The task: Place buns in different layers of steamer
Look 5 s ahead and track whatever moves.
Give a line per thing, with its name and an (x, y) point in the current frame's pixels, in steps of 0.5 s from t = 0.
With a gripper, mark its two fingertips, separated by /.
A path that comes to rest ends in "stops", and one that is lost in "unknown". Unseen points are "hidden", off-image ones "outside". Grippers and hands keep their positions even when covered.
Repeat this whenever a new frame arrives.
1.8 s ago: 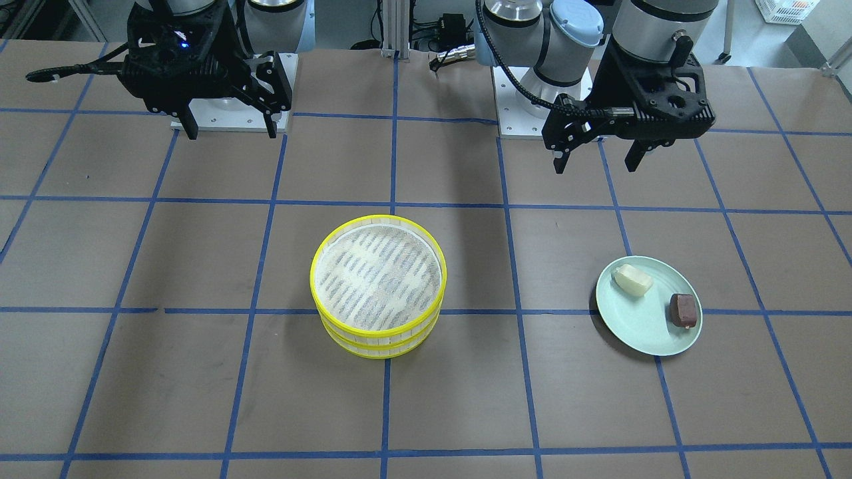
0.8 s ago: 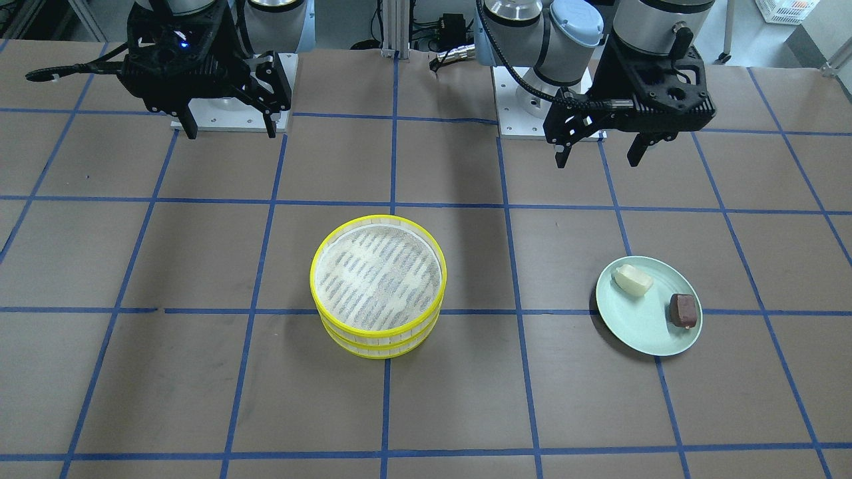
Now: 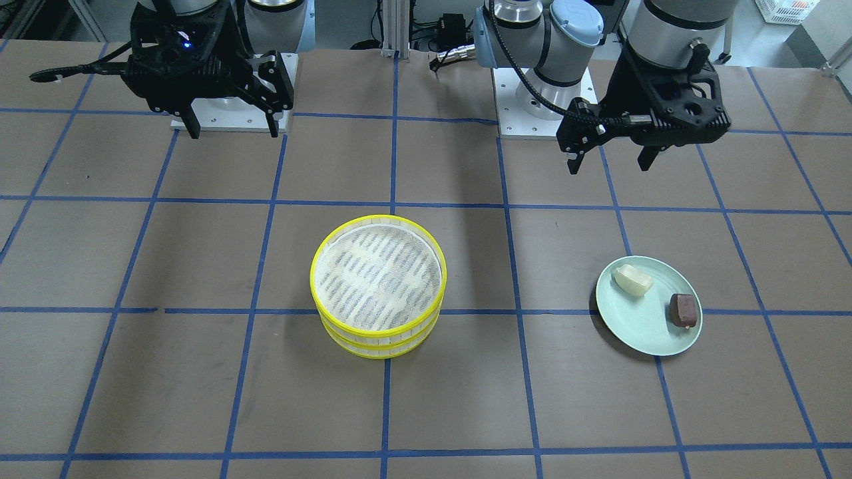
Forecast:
yellow-rimmed steamer layer: (378, 281) (378, 281) (378, 281) (378, 281) (378, 279) (378, 278) (371, 261) (327, 211) (270, 156) (264, 148) (258, 141)
white bun: (632, 279) (632, 279) (632, 279) (632, 279) (631, 278) (630, 277) (633, 278) (639, 283) (628, 290) (536, 291) (444, 292)
robot's left gripper: (638, 168)/(575, 171) (677, 198)/(619, 202) (683, 239)/(631, 241) (671, 262)/(626, 267) (664, 272)/(621, 279) (657, 279)/(619, 284) (639, 283)/(632, 284) (666, 291)/(662, 292) (642, 300)/(639, 300) (534, 300)/(530, 300) (443, 292)/(440, 292)
robot's right gripper: (272, 135)/(200, 137) (272, 135)/(200, 137) (283, 179)/(213, 181) (325, 258)/(267, 261) (333, 272)/(284, 274) (316, 275)/(302, 275) (307, 266)/(302, 266) (259, 208)/(253, 209) (189, 156)/(183, 157) (183, 148)/(177, 149) (179, 145)/(173, 145)

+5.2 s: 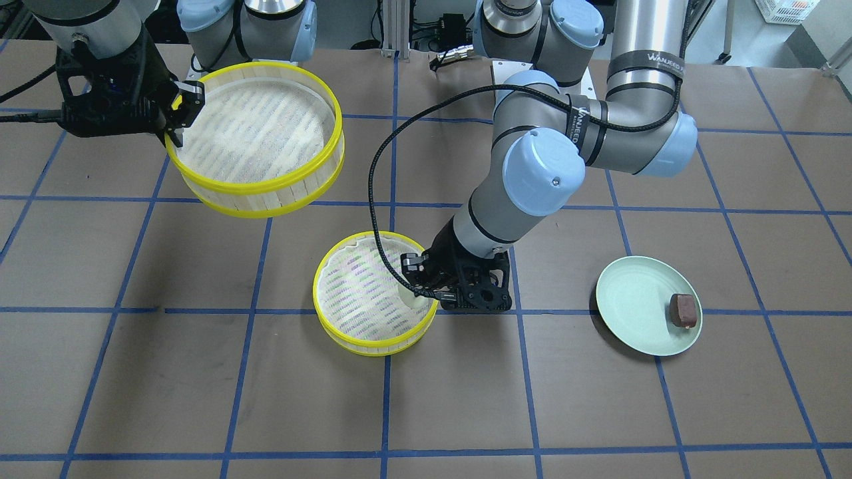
yellow-rimmed steamer layer: (256, 138) (253, 139) (263, 154) (299, 199) (338, 239) (372, 265) (376, 271) (380, 277) stops
robot's left gripper: (423, 291)/(419, 291) (396, 283)/(392, 283) (420, 280)/(377, 276) (488, 292)/(435, 292) (609, 292)/(555, 291) (704, 284)/(650, 278) (711, 286)/(661, 280) (707, 298)/(659, 292) (707, 310)/(659, 305) (700, 314)/(657, 309) (684, 313)/(672, 312)
robot's right gripper: (177, 144)/(170, 145) (172, 144)/(166, 144) (172, 145)/(166, 145) (190, 176)/(184, 176) (275, 243)/(269, 243) (301, 264)/(296, 265) (307, 277)/(301, 277) (312, 278)/(307, 279) stops

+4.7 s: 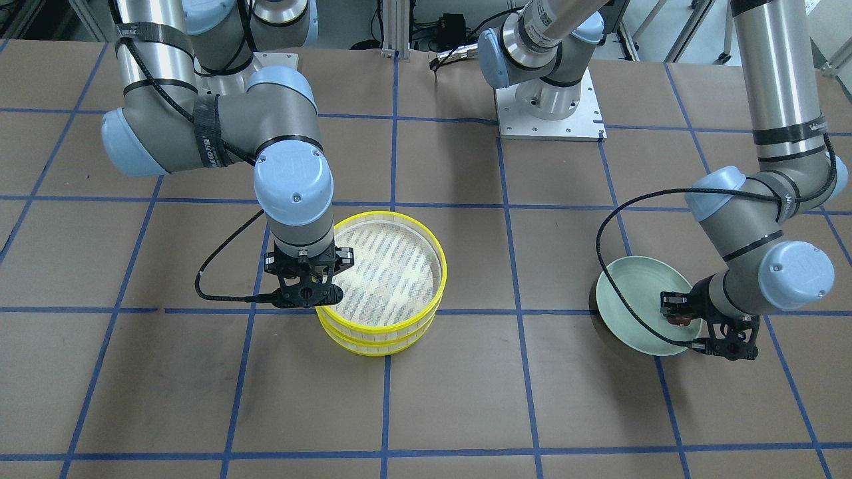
brown bun: (679, 310) (670, 311) (662, 312) (637, 310) (596, 303) (551, 290) (481, 277) (400, 265) (387, 293) (383, 302) (383, 300)
robot's left gripper: (692, 314)/(662, 310) (687, 314)/(679, 313) (677, 320)/(670, 319) (640, 313)/(634, 313) (598, 301)/(592, 302) (558, 290)/(552, 291) (478, 270)/(472, 271) (402, 264)/(396, 264) (397, 266)/(363, 261) (436, 261)/(380, 254) (536, 257)/(476, 250)
robot's right gripper: (314, 279)/(309, 279) (314, 280)/(310, 280) (314, 281)/(309, 281) (314, 281)/(309, 281) (313, 281)/(308, 282) (320, 278)/(298, 280) (317, 226)/(253, 230) (298, 152)/(226, 155) (283, 146)/(209, 148) (272, 146)/(197, 146) (271, 146)/(197, 147)

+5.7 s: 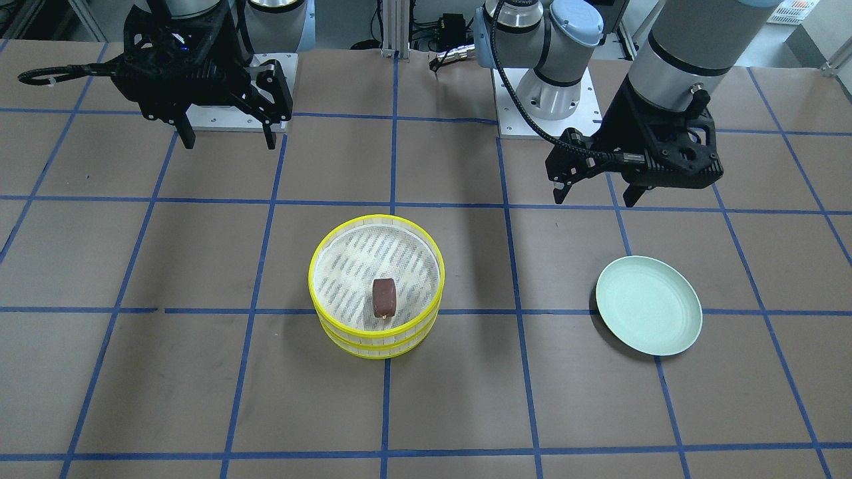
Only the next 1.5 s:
robot's left gripper: (623, 203)/(559, 200) (640, 194)/(577, 194) (648, 188)/(583, 189) (651, 185)/(588, 186)

